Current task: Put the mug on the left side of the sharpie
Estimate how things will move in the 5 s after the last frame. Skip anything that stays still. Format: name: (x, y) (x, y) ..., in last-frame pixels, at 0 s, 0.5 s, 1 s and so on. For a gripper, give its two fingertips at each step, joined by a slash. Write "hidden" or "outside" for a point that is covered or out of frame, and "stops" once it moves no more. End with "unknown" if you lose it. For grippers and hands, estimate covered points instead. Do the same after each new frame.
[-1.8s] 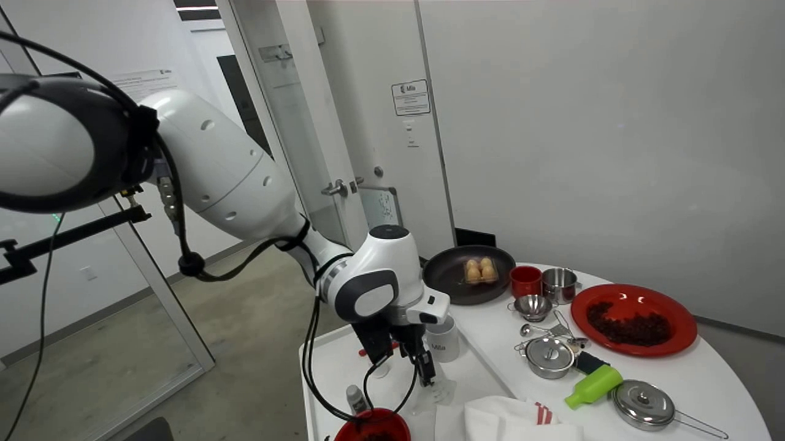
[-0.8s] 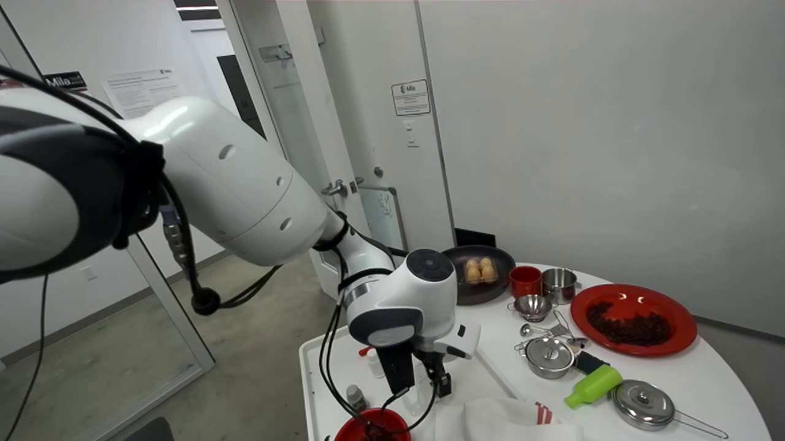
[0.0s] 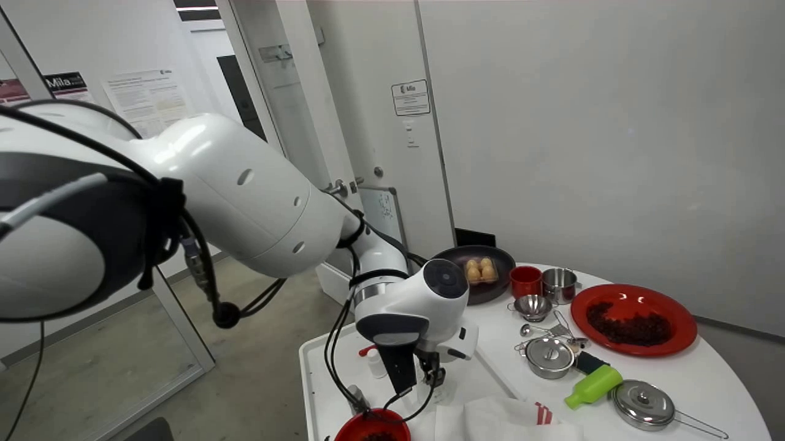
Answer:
gripper: (427, 382)/(410, 347) (432, 386)/(414, 349) (435, 382)/(417, 346) (443, 383)/(424, 346) (436, 392)/(419, 357) (420, 372)/(413, 359) (421, 382)/(408, 355) (424, 386)/(407, 351) (437, 361)/(414, 330) (432, 358)/(403, 333) (430, 373)/(394, 355)

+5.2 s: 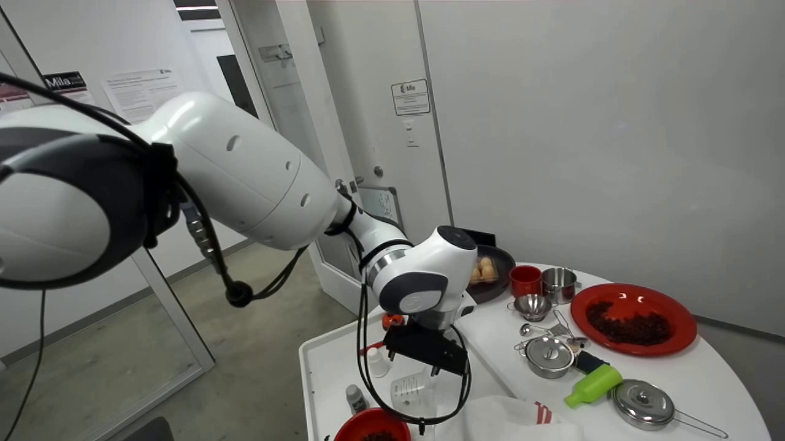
clear plastic measuring mug: (413, 402) (413, 402) (419, 395) (425, 388) (439, 370) (443, 369) (439, 368) (423, 366) (410, 365) stops
gripper: (432, 376)/(394, 362) (427, 385)/(389, 377) (415, 389)/(388, 384) (408, 381)/(403, 380) (423, 362)/(419, 361) (436, 349)/(433, 349) (421, 355)/(418, 355) (397, 345)/(394, 345) (395, 355)/(392, 355) (393, 360)/(388, 361) (414, 359)/(390, 360)

